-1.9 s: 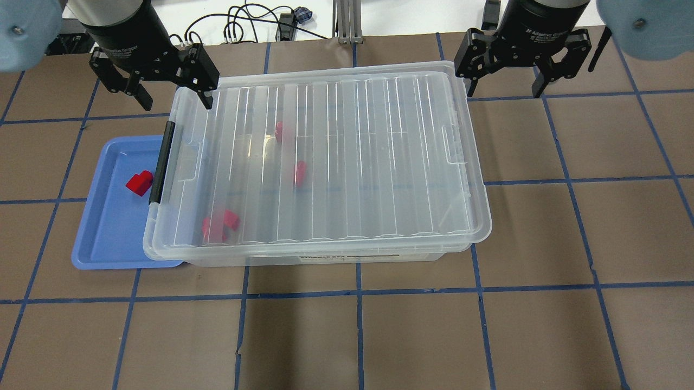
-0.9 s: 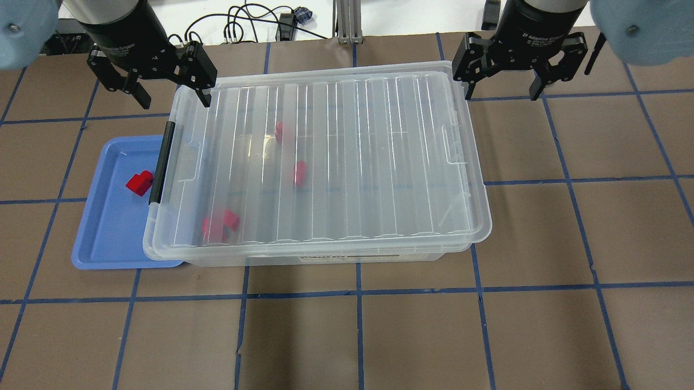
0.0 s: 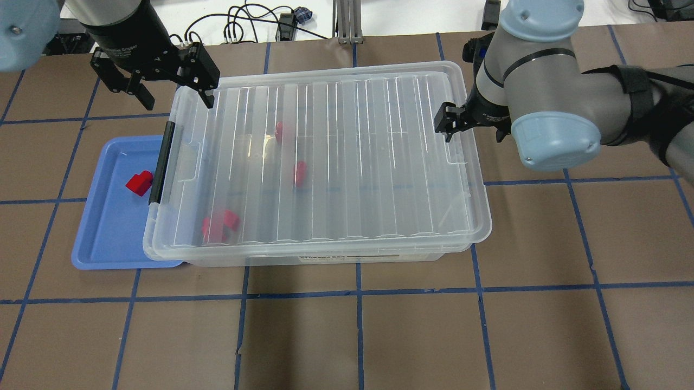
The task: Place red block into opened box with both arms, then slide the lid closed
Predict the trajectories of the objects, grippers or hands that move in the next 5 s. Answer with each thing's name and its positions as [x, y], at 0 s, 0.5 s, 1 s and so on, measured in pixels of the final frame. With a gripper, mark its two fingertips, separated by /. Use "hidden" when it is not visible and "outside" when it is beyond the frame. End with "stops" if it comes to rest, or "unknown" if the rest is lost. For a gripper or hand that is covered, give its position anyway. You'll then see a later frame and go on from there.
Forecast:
clear plastic lid: [317, 157] [322, 157] [361, 155] [393, 154] [412, 154] [430, 154] stops
red block: [139, 183] [139, 183] [139, 183] [139, 183] [139, 183] [139, 183] [139, 183] [139, 183] [139, 183] [138, 174] [126, 154]
robot's left gripper: [155, 106]/[210, 104] [156, 106]/[211, 104] [156, 107]/[211, 105] [156, 106]/[210, 104] [150, 99]/[204, 97] [128, 120]/[171, 121] [96, 154]/[130, 158] [101, 172]/[129, 177] [122, 181]/[146, 187] [137, 180]/[150, 183] [118, 151]/[129, 155]
robot's right gripper: [450, 136]/[497, 137] [462, 134]/[509, 132] [494, 131]/[543, 126] [546, 128]/[599, 124] [575, 131]/[630, 129] [566, 108]/[623, 104] [491, 84]/[546, 83] [480, 99]/[535, 99] [480, 100]/[535, 100] [480, 100]/[535, 100] [533, 92]/[589, 96]

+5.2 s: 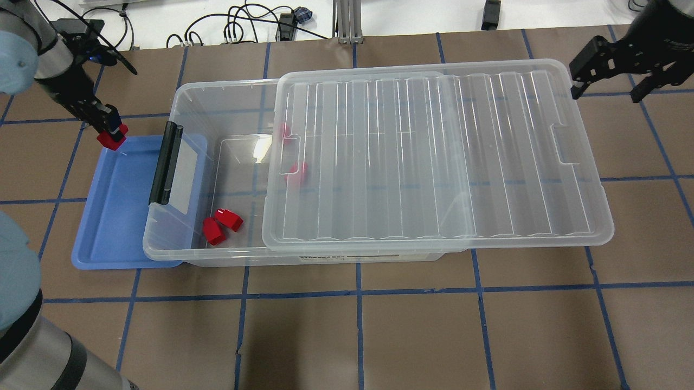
clear plastic lid: [430, 154] [430, 154] [430, 154] [430, 154] [430, 154] [430, 154] [425, 154] [413, 153] [390, 153] [354, 154] [331, 156]
red block: [112, 136] [155, 144] [199, 152] [228, 162] [234, 173] [238, 183] stops
robot's left gripper: [107, 131]/[118, 135] [148, 109]/[162, 113] [207, 141]/[222, 142] [224, 160]/[238, 161] [228, 172]/[242, 172] [231, 181]/[245, 180] [216, 159]/[249, 156] [179, 111]/[227, 105] [166, 111]/[220, 108] [152, 115]/[205, 116] [151, 113]/[204, 115]
robot's right gripper: [579, 95]/[635, 98] [618, 130]/[669, 124] [614, 146]/[663, 140] [613, 148]/[662, 142] [610, 152]/[659, 147] [608, 154]/[656, 149] [604, 155]/[652, 150] [592, 153]/[640, 150] [548, 148]/[596, 146] [511, 145]/[558, 142] [490, 140]/[536, 135]

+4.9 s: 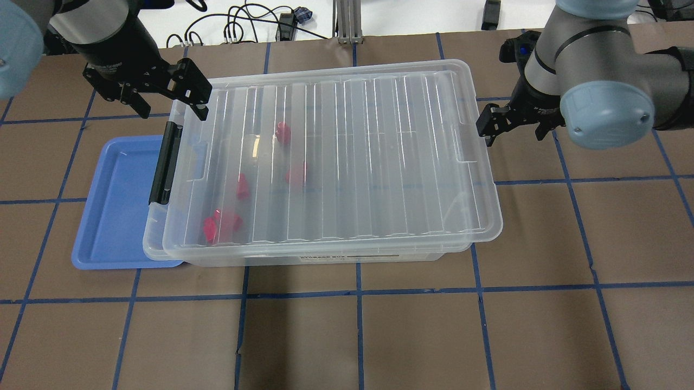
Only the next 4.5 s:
robot's left gripper: [150, 114]/[204, 115] [150, 95]/[203, 96] [149, 96]/[203, 96] [145, 112]/[200, 113] [149, 113]/[203, 113] [150, 113]/[204, 113] [147, 113]/[202, 112] [143, 112]/[198, 112] stops
robot's right gripper: [490, 140]/[537, 136] [491, 108]/[541, 101] [466, 84]/[523, 77] stops

